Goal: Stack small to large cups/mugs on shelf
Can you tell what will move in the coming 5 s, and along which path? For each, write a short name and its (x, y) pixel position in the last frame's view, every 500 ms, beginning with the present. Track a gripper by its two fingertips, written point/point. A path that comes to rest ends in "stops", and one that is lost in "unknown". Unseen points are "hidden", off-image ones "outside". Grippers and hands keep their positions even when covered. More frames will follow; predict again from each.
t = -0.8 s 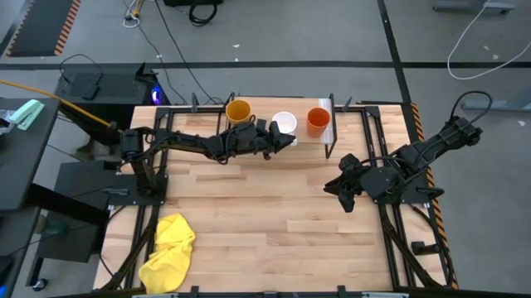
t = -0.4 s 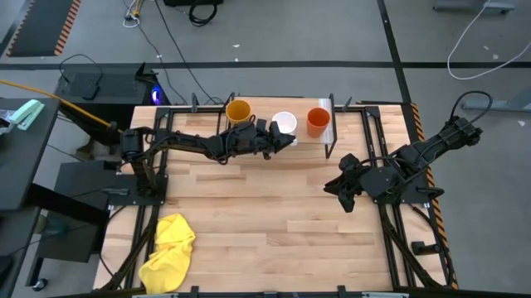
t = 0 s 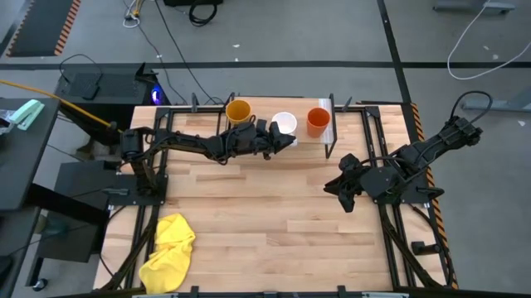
robot's left gripper: (293, 140)/(295, 137) (291, 141)/(293, 139) (290, 141)/(292, 139) (284, 155)/(286, 154) (246, 153)/(248, 153) (228, 152)/(230, 153) (222, 161)/(224, 163) (213, 155)/(215, 158) (212, 155)/(213, 159) (199, 156)/(199, 160) (195, 160)/(193, 164)
robot's right gripper: (324, 190)/(326, 187) (324, 190)/(326, 187) (324, 190)/(326, 187) (325, 190)/(326, 187) (325, 190)/(327, 187) (326, 190)/(327, 186) (337, 190)/(338, 186) (351, 171)/(351, 167) (351, 173)/(350, 170) (353, 177)/(351, 173) (357, 181)/(354, 177)

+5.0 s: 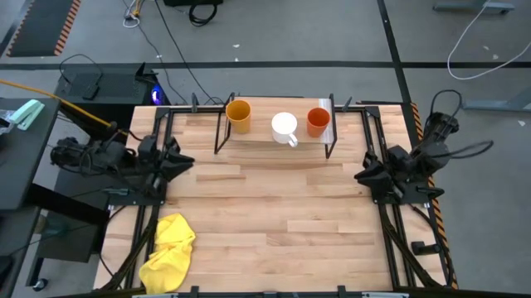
robot's left gripper: (195, 160)/(193, 164) (183, 163)/(181, 167) (181, 163)/(178, 167) (182, 164)/(179, 168) (190, 170)/(187, 174) (200, 178)/(198, 182) (205, 183)/(204, 187) stops
robot's right gripper: (357, 181)/(354, 177) (369, 175)/(365, 171) (378, 171)/(373, 167) (379, 177)/(374, 173) (368, 194)/(363, 189) (350, 211)/(347, 207) (344, 207)/(342, 202) stops

